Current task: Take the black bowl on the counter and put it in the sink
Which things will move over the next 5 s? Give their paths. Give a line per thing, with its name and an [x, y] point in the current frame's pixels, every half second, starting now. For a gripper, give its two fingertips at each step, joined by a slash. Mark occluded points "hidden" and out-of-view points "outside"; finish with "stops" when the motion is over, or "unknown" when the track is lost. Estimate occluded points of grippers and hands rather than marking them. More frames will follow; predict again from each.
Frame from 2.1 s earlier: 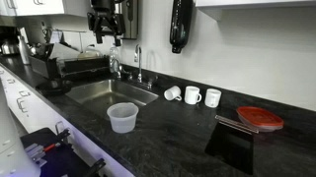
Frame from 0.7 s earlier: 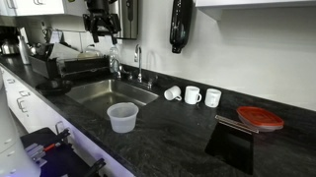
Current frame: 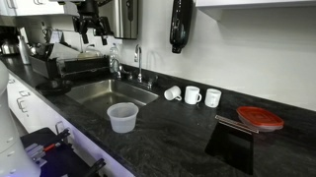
gripper: [105, 45]/[87, 44] [87, 45]/[69, 45] [76, 44]/[58, 45] [74, 45]/[56, 45] [64, 56]/[47, 55] [61, 69]/[43, 67] [69, 78]/[53, 77] [76, 83]/[59, 83] [76, 88]/[60, 87] [74, 90]/[64, 89] [70, 88]/[68, 87]

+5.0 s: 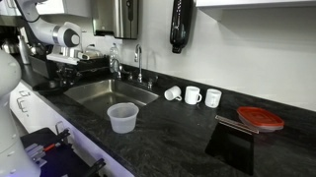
black bowl: [51, 88] [64, 80] [74, 77] [80, 82] [80, 84] [83, 86] [87, 89] [93, 93] [99, 97] [102, 99] [103, 100]
gripper: [70, 88]/[68, 87] [78, 73]/[77, 73] [90, 73]/[89, 72] [92, 79]/[91, 78] [92, 80]/[91, 80] [92, 80]/[91, 80] [99, 88]/[99, 88] [107, 91]/[106, 90] [112, 98]/[111, 97] [112, 101]/[109, 99] [117, 95]/[109, 90]

